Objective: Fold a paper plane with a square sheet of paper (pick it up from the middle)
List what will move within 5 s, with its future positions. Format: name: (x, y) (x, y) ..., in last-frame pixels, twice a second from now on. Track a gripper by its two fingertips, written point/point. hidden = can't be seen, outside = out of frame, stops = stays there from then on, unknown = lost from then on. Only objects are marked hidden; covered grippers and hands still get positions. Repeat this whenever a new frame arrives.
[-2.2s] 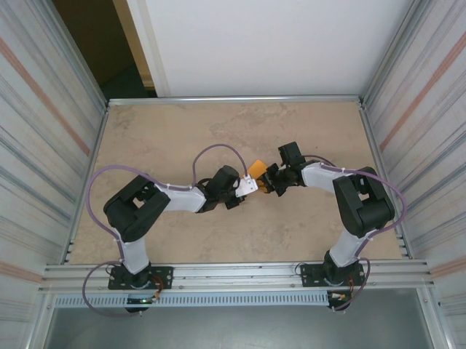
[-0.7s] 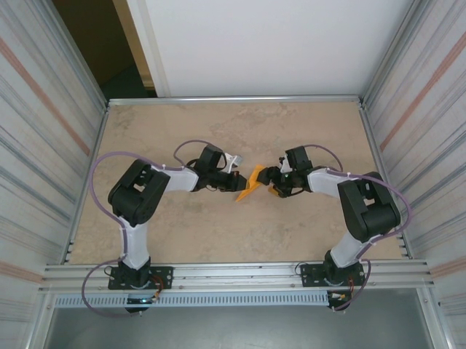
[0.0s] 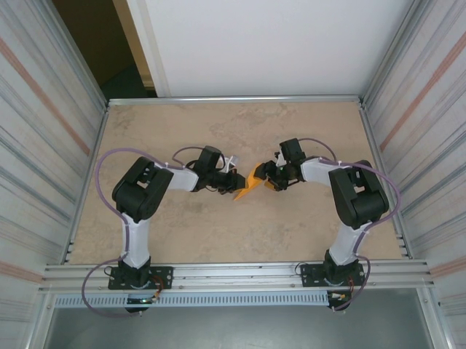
robot's left gripper: (247, 187)/(248, 187) (244, 190)/(247, 188) (237, 193)/(243, 192) (237, 194)/(241, 193) (237, 194)/(240, 193) (236, 193)/(240, 192) (245, 187)/(249, 186) stops

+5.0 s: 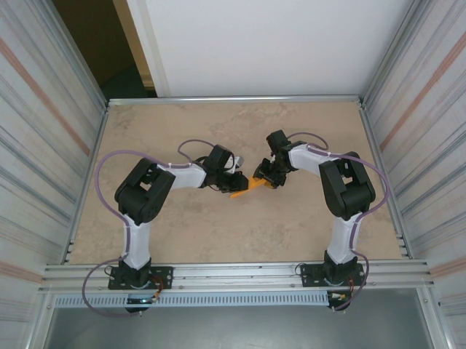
robot's right gripper: (257, 182)/(265, 186) (262, 175)/(272, 181) (254, 178)/(256, 179) (251, 182)/(252, 182) (256, 182)/(257, 182) (277, 174)/(278, 174) (275, 163)/(275, 164) (251, 184)/(251, 184) stops

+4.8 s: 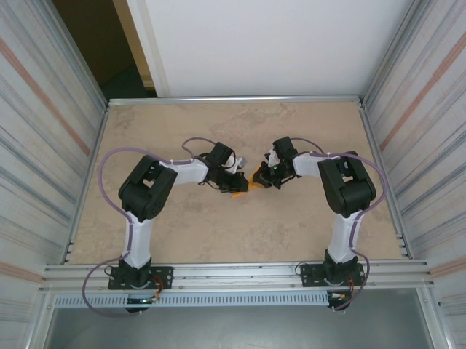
orange paper plane: (257, 179) (257, 179) (258, 179) (258, 179) (259, 179) (259, 179) (255, 177) (235, 169) (230, 177) (234, 182) (236, 181)
robot's left gripper: (247, 191)/(248, 191) (236, 198)/(237, 198) (228, 194)/(230, 194) (191, 162)/(209, 158) (166, 165)/(187, 159) (168, 165)/(189, 159) (174, 168)/(194, 162) (181, 167)/(198, 158) (195, 176)/(209, 167) (215, 183)/(223, 178) (222, 181)/(228, 177)
robot's right gripper: (253, 183)/(253, 183) (253, 183)/(253, 183) (254, 182)/(254, 182) (258, 166)/(271, 172) (252, 170)/(266, 177) (257, 177)/(266, 182) (264, 181)/(267, 183) (248, 163)/(248, 163) (236, 175)/(236, 175) (242, 177)/(243, 178) (244, 180)/(244, 180)

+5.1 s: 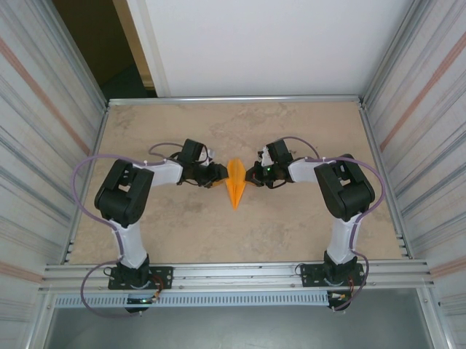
orange paper plane: (236, 181) (237, 180) (237, 177) (234, 180) (234, 180) (234, 180) (234, 180) (242, 176) (257, 156) (263, 149) (262, 149)
robot's left gripper: (223, 181)/(229, 177) (226, 176)/(227, 176) (221, 180)/(221, 179) (222, 178)/(222, 178) (222, 178)/(223, 178) (222, 179)/(223, 179) (222, 179)/(223, 179) (214, 177)/(221, 173) (189, 172)/(205, 165) (186, 177)/(203, 169) (186, 177)/(203, 169)
robot's right gripper: (244, 180)/(244, 180) (248, 179)/(248, 179) (253, 179)/(253, 179) (245, 172)/(254, 175) (226, 189)/(239, 189) (226, 189)/(238, 188) (232, 188)/(238, 188) (238, 188)/(239, 188) (261, 156)/(261, 156) (262, 158)/(267, 158) (259, 158)/(269, 157)

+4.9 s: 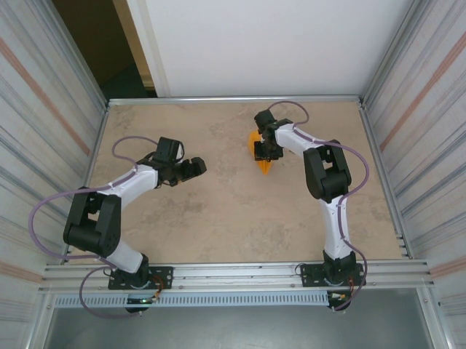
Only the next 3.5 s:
robot's left gripper: (186, 177)/(203, 169) (186, 177)/(204, 170) (184, 169)/(203, 162) (146, 158)/(169, 149) (127, 166)/(153, 161) (140, 167)/(163, 167) (146, 162)/(170, 164) (146, 162)/(169, 164)
robot's right gripper: (260, 158)/(268, 158) (261, 156)/(271, 156) (262, 147)/(274, 147) (305, 139)/(330, 146) (332, 160)/(356, 171) (321, 158)/(345, 164) (314, 160)/(337, 163) (314, 159)/(338, 162)

